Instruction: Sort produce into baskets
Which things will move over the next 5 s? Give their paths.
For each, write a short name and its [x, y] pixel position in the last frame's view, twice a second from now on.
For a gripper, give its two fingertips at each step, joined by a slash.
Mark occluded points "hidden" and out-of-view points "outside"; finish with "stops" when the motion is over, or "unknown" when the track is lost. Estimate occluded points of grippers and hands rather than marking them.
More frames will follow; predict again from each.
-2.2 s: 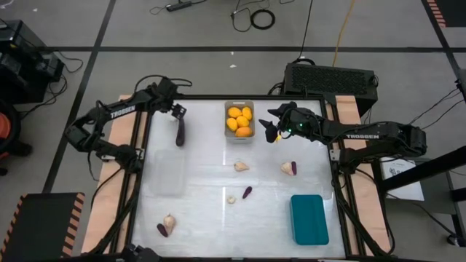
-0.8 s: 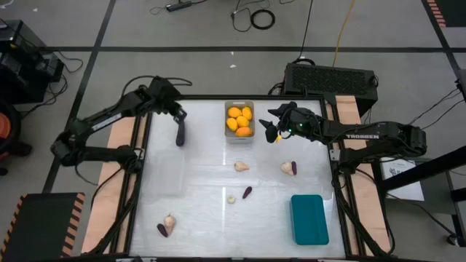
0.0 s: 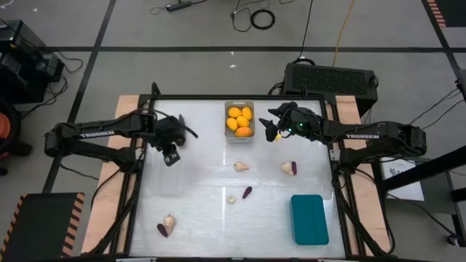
robot's left gripper: [176, 152]/[176, 153] [170, 163]/[170, 165] [182, 161]/[183, 169] [229, 157]/[228, 167] [242, 158]/[240, 173] [243, 159]/[241, 174] [243, 162]/[242, 172] [224, 160]/[223, 166] [175, 162]/[177, 169] [170, 164]/[173, 170] [172, 161]/[177, 172]
robot's right gripper: [259, 119]/[268, 111] [259, 119]/[267, 111] [260, 124]/[268, 116] [255, 135]/[263, 127] [255, 135]/[262, 127] [255, 135]/[262, 126] [255, 135]/[262, 126] [255, 136]/[263, 127] stops

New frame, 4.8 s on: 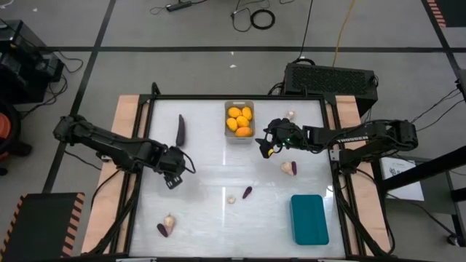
beige garlic bulb: [290, 116] hidden [290, 116] hidden hidden hidden [237, 132] [212, 147] [188, 162] [169, 173] [168, 174]
robot's left gripper: [171, 166]/[176, 174] [191, 148]/[195, 159] [202, 120]/[206, 131] [200, 120]/[203, 132] [201, 123]/[203, 135] [194, 118]/[198, 130] [184, 108]/[191, 118] [183, 106]/[190, 115] stops
robot's right gripper: [255, 139]/[263, 131] [260, 125]/[269, 120] [283, 108]/[295, 108] [283, 110]/[295, 111] [283, 116]/[293, 117] [281, 107]/[286, 107] [232, 134]/[235, 130] [194, 172]/[195, 164] [168, 180]/[167, 173] [168, 181]/[167, 166] [208, 177]/[208, 163]

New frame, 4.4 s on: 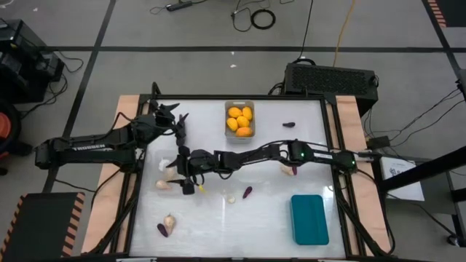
beige garlic bulb: [287, 168] [287, 168] [287, 168] [287, 168] hidden [317, 152] [317, 153] [314, 158] [315, 160] stops
small purple eggplant: [294, 168] [294, 168] [294, 168] [298, 167] [313, 164] [325, 163] stops
robot's left gripper: [180, 104]/[188, 113] [180, 105]/[188, 114] [188, 116]/[194, 127] [193, 156]/[192, 168] [189, 176]/[188, 188] [191, 171]/[192, 184] stops
robot's right gripper: [167, 181]/[166, 167] [196, 174]/[196, 160] [253, 182]/[255, 167] [277, 169]/[282, 156] [287, 169]/[291, 156] [294, 160]/[301, 148] [308, 149]/[319, 142] [309, 155]/[320, 150] [291, 162]/[300, 157] [304, 163]/[313, 155] [309, 166]/[318, 157]

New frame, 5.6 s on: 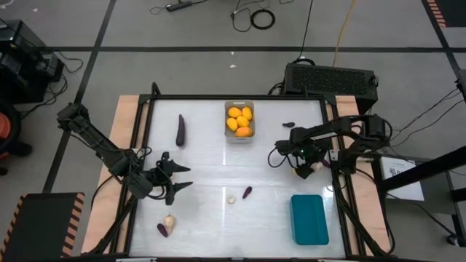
beige garlic bulb: [316, 165] hidden hidden hidden [179, 176] [173, 175] [177, 178] hidden [176, 177] stops
robot's left gripper: [191, 170]/[193, 183] [191, 169]/[193, 181] [189, 164]/[192, 176] [181, 142]/[188, 152] [159, 125]/[167, 132] [162, 130]/[170, 138] [172, 147]/[177, 155] [188, 198]/[189, 209] [168, 221]/[174, 231] stops
robot's right gripper: [315, 172]/[322, 162] [312, 165]/[315, 160] [258, 160]/[261, 155] [209, 179]/[210, 173] [171, 180]/[171, 173] [171, 176]/[172, 164] [217, 177]/[217, 164] [227, 194]/[226, 180] [222, 208]/[220, 193] stops

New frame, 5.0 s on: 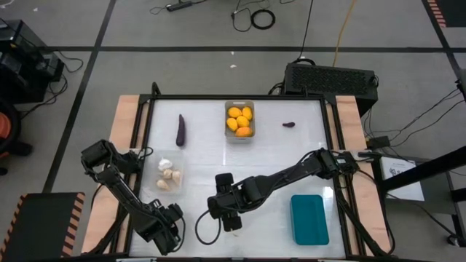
small cream garlic bulb: hidden hidden hidden hidden hidden hidden hidden hidden hidden [180, 176] [176, 166]
robot's left gripper: [166, 218]/[172, 229] [168, 219]/[172, 226] [169, 190]/[173, 197] [165, 161]/[169, 168] [166, 153]/[172, 163] [169, 142]/[178, 156] [177, 146]/[183, 162] [176, 145]/[182, 161] [176, 145]/[182, 161] [176, 144]/[182, 160] [175, 138]/[183, 152]
robot's right gripper: [220, 210]/[217, 196] [218, 211]/[216, 196] [218, 210]/[216, 195] [222, 208]/[220, 193] [224, 208]/[222, 193] [226, 207]/[225, 193] [230, 206]/[229, 193] [230, 206]/[230, 194] [220, 202]/[219, 197] [179, 180]/[179, 174] [174, 168]/[175, 162]

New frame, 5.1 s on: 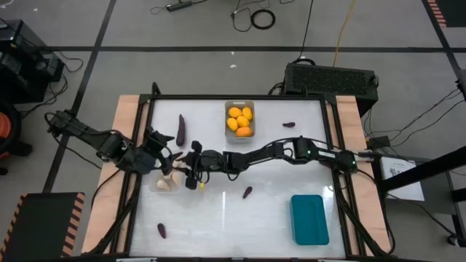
robot's left gripper: [175, 138]/[183, 152] [176, 139]/[183, 154] [180, 143]/[188, 158] [210, 166]/[213, 182] [242, 178]/[247, 193] [246, 184]/[253, 198] [246, 186]/[249, 195] [263, 205]/[263, 209] [258, 199]/[258, 206] [254, 193]/[253, 206] [257, 198]/[257, 202]
robot's right gripper: [174, 167]/[175, 161] [178, 168]/[181, 157] [215, 166]/[216, 153] [254, 173]/[255, 160] [276, 172]/[279, 157] [280, 166]/[286, 154] stops

